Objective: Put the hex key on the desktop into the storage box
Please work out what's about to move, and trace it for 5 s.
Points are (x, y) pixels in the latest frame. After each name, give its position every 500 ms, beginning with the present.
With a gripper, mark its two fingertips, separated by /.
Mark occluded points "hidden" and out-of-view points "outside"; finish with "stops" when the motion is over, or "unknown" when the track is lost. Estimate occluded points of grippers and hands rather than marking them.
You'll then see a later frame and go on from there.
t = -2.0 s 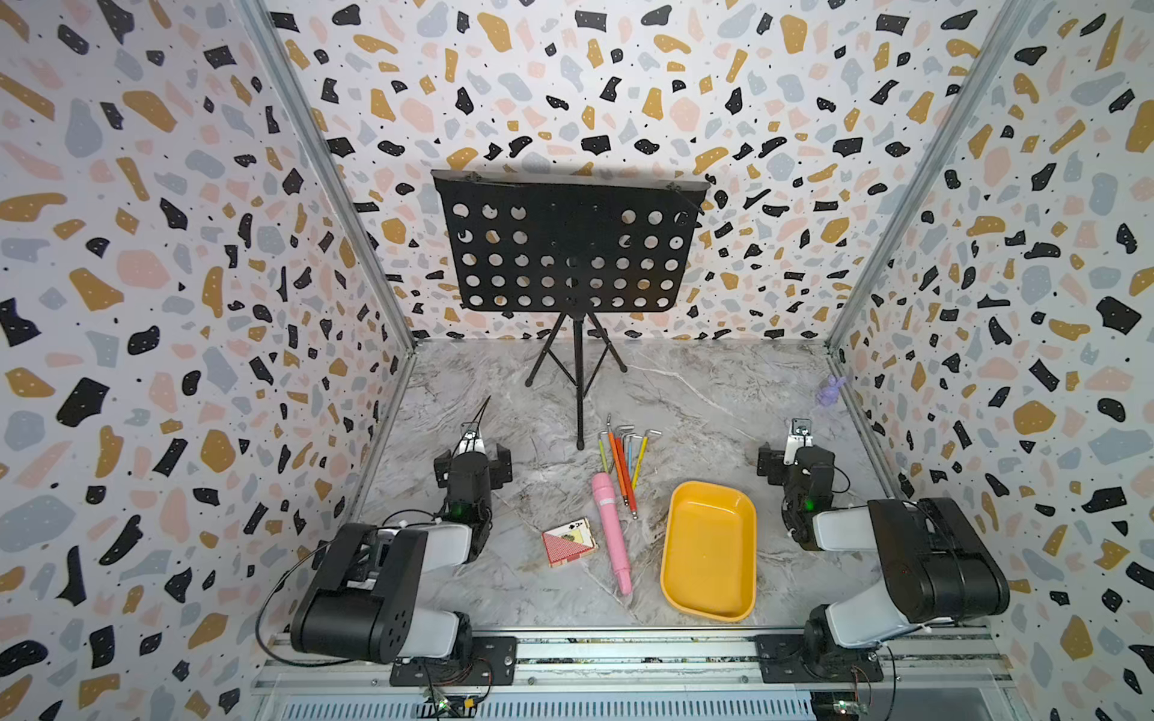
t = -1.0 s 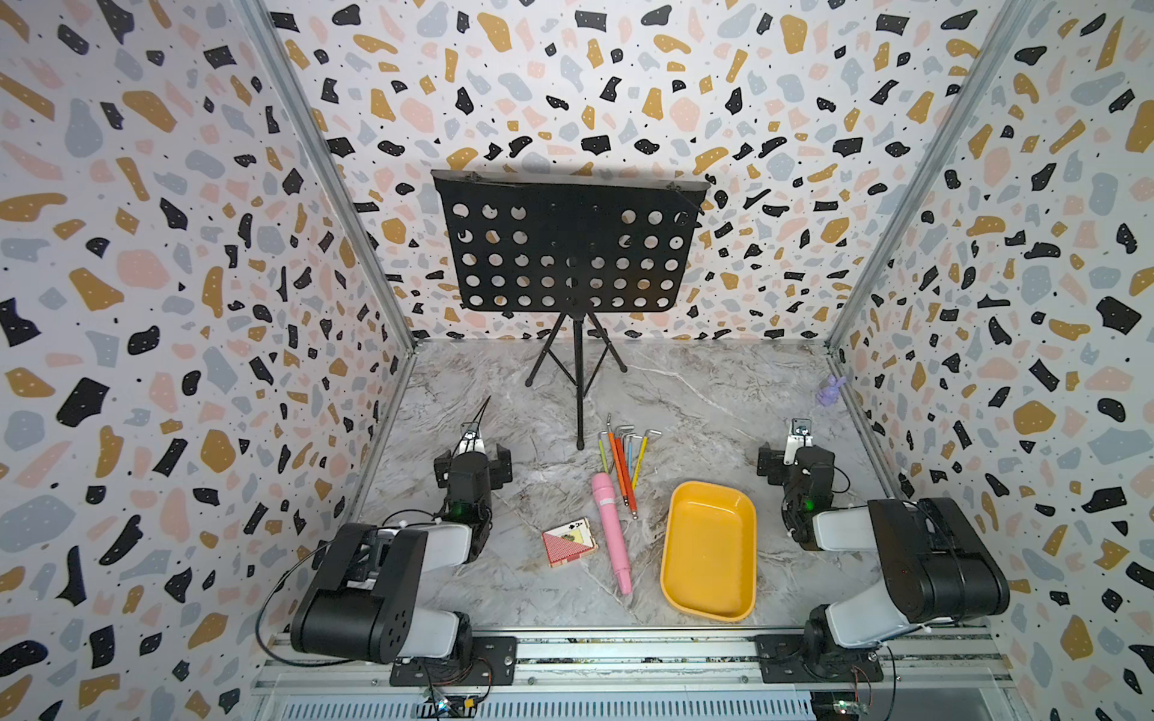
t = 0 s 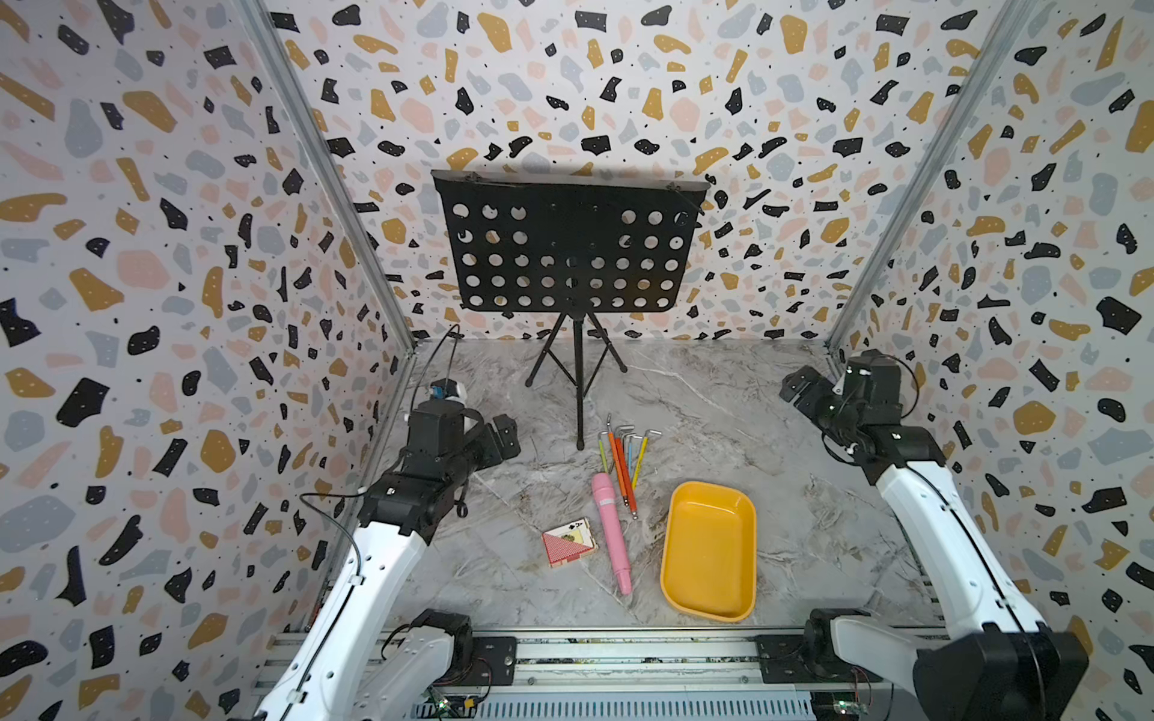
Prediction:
left gripper: (465, 415)/(510, 420) (460, 452)/(499, 461) (460, 472)/(498, 481) stops
right gripper: (784, 384)/(815, 373) (709, 434)/(728, 418) (686, 470)/(703, 456) (669, 487)/(689, 480) (623, 468)/(643, 464) (616, 459)/(636, 457) (613, 462)/(632, 460) (615, 463)/(631, 461) (621, 463)/(628, 461) (628, 463)/(635, 461) (634, 459)/(642, 457)

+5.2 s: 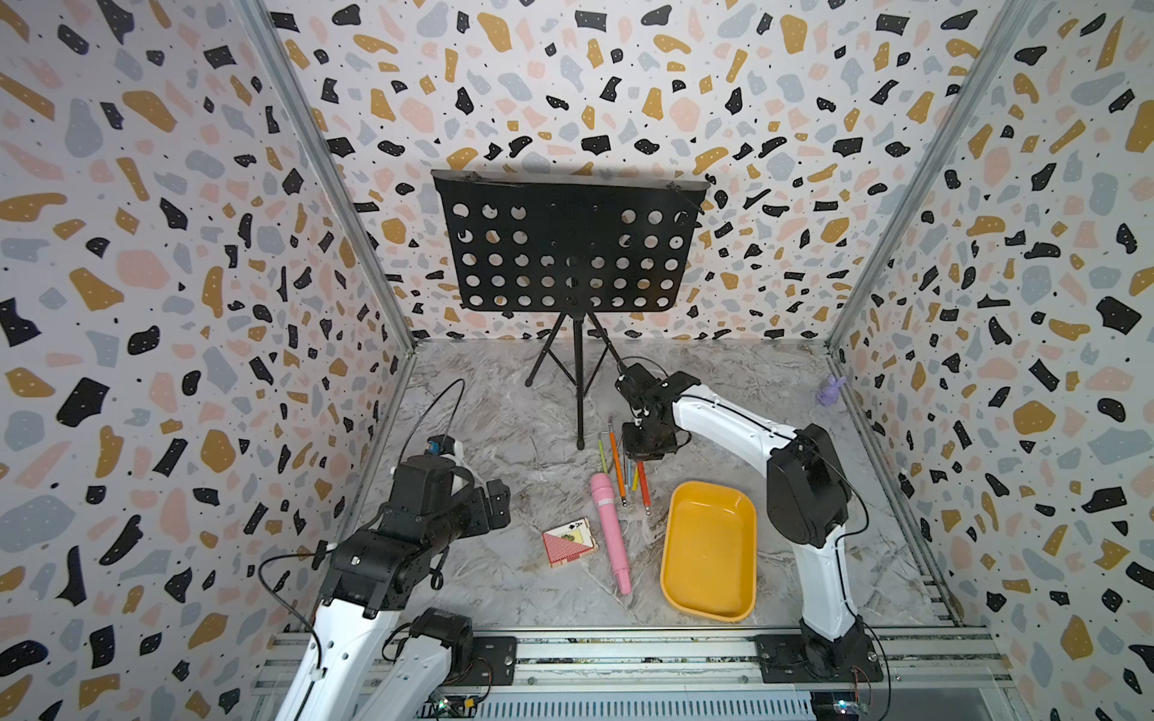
red hex key: (642, 474) (673, 486) (706, 525) (719, 555) (714, 557) (710, 556) (704, 551) stops
left gripper: (462, 474)/(503, 483) (462, 474)/(503, 483) (468, 476)/(510, 487) (486, 500)/(527, 514) (496, 530)/(534, 548) stops
right gripper: (637, 458)/(644, 456) (667, 472)/(675, 470) (699, 511)/(708, 510) (710, 542)/(719, 540) (706, 546)/(715, 544) (702, 547)/(712, 545) (695, 544)/(708, 542) (692, 541)/(708, 538) (685, 511)/(702, 507) (653, 469)/(670, 466) (634, 458)/(650, 457)

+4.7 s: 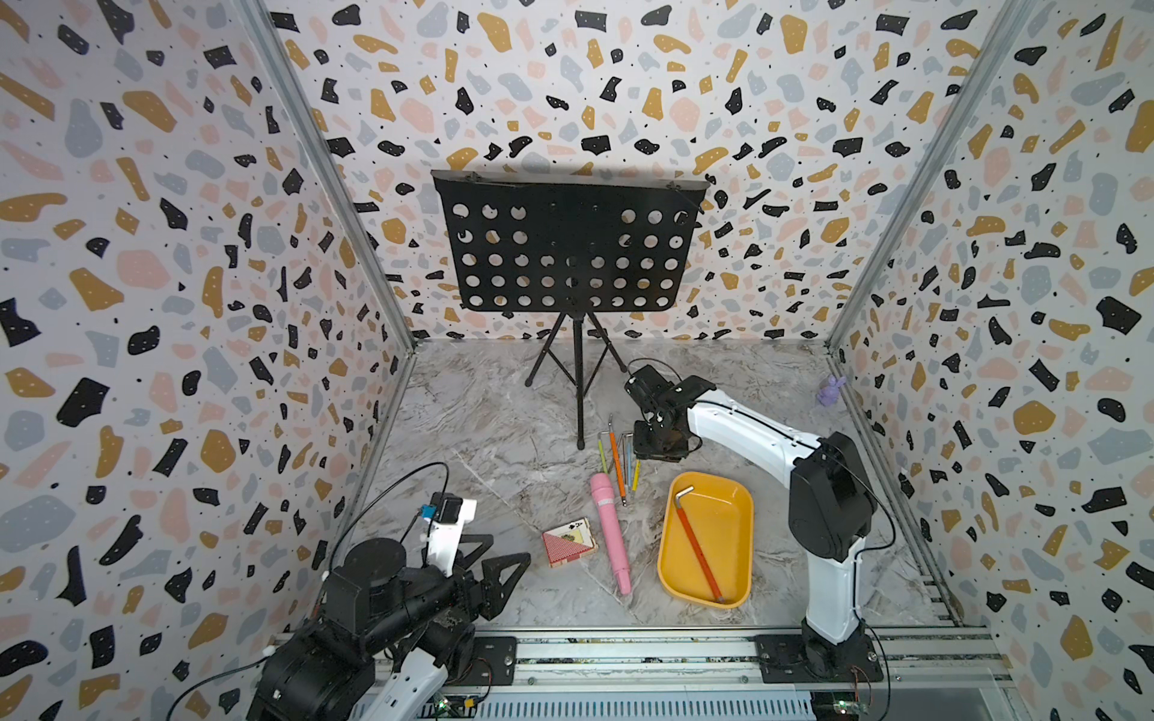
yellow hex key: (640, 461) (640, 461) (640, 461) (641, 463) (642, 464) (655, 467) (676, 471) (707, 520) (715, 542) stops
right gripper: (638, 458)/(655, 456) (631, 458)/(647, 458) (631, 458)/(646, 458) (634, 458)/(646, 458) (638, 458)/(647, 458) (653, 456)/(660, 456) (674, 453)/(681, 453) (702, 509)/(710, 509) (710, 533)/(717, 533) (712, 539)/(722, 539) (711, 538)/(726, 538)

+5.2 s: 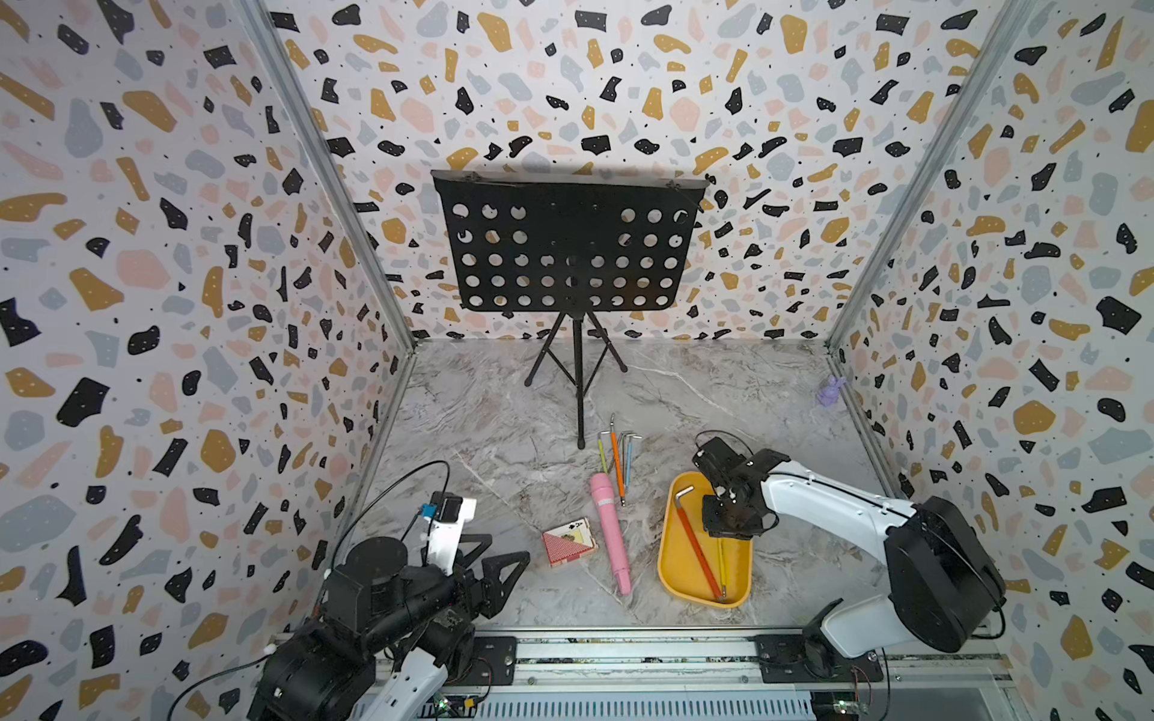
blue hex key: (631, 463) (631, 463) (631, 463) (631, 463) (631, 463) (631, 463) (632, 464) (632, 465) (636, 466) (648, 457) (679, 477)
right gripper: (710, 535)/(727, 535) (709, 505)/(725, 505) (650, 466)/(666, 466) (627, 454)/(643, 454) (624, 451)/(639, 451) (624, 452)/(638, 452) (626, 453)/(638, 453) (629, 454)/(638, 454) (634, 455)/(641, 455) (644, 447)/(651, 447) (675, 466)/(682, 466)

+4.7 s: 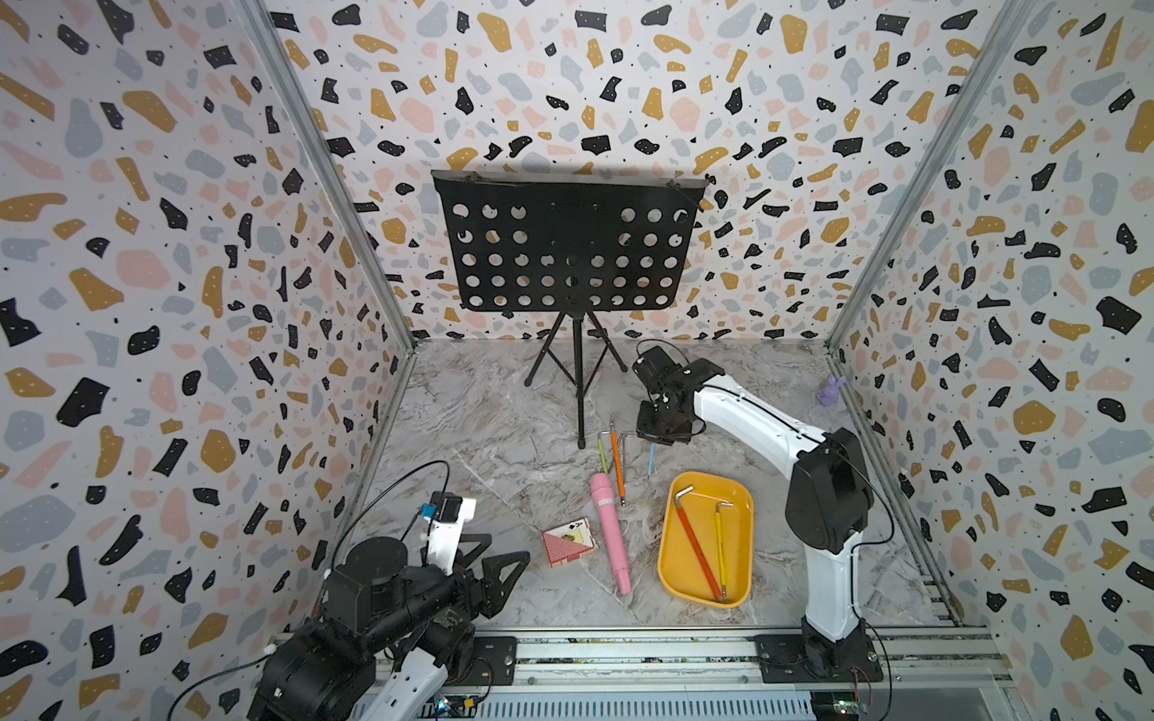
blue hex key: (653, 451) (696, 494) (706, 521) (714, 542) stops
right gripper: (649, 442)/(656, 442) (692, 483)/(700, 483) (701, 510)/(709, 510) (708, 531)/(716, 531) (704, 524)/(717, 524) (700, 505)/(715, 505) (683, 481)/(699, 481) (648, 457)/(664, 457) (626, 451)/(642, 451) (620, 454)/(635, 454) (619, 456)/(633, 456)

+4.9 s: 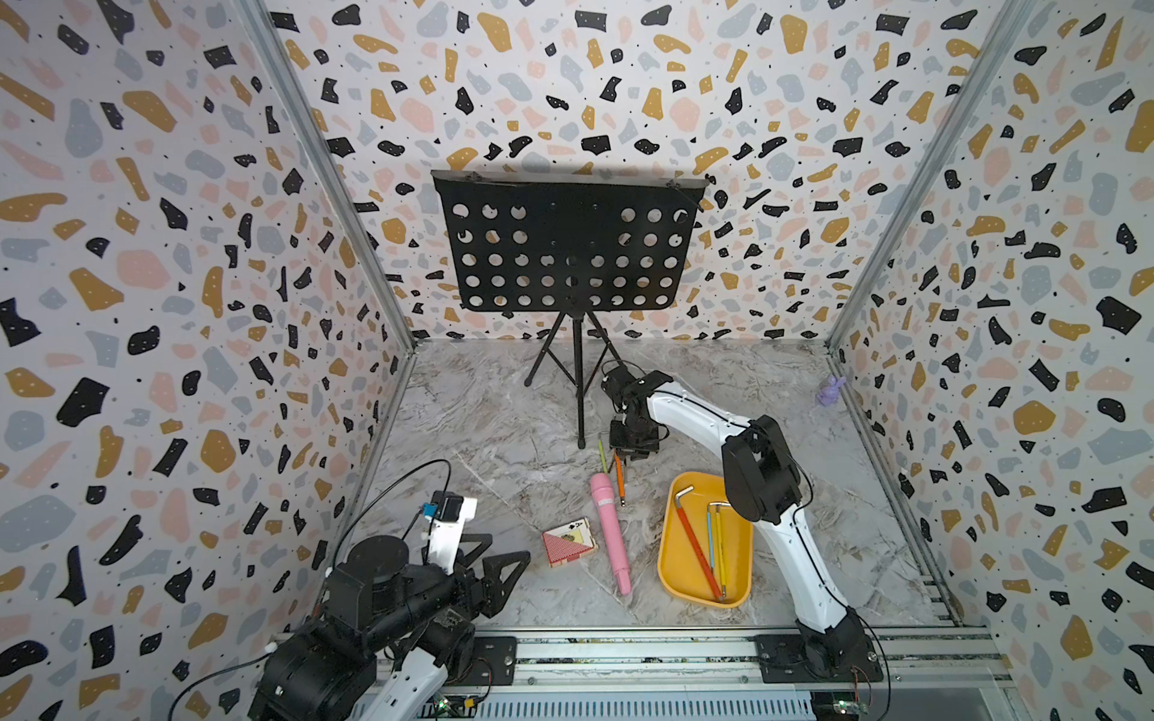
thin black hex key: (626, 456) (627, 456) (630, 456) (641, 457) (652, 457) stops
right gripper: (618, 456)/(633, 456) (621, 456)/(632, 456) (626, 456)/(633, 456) (636, 453)/(645, 453) (647, 450)/(657, 450) (652, 450)/(664, 450) (650, 451)/(664, 451) (650, 452)/(663, 452) (651, 452)/(660, 452) (653, 448)/(660, 448) (654, 442)/(661, 442)

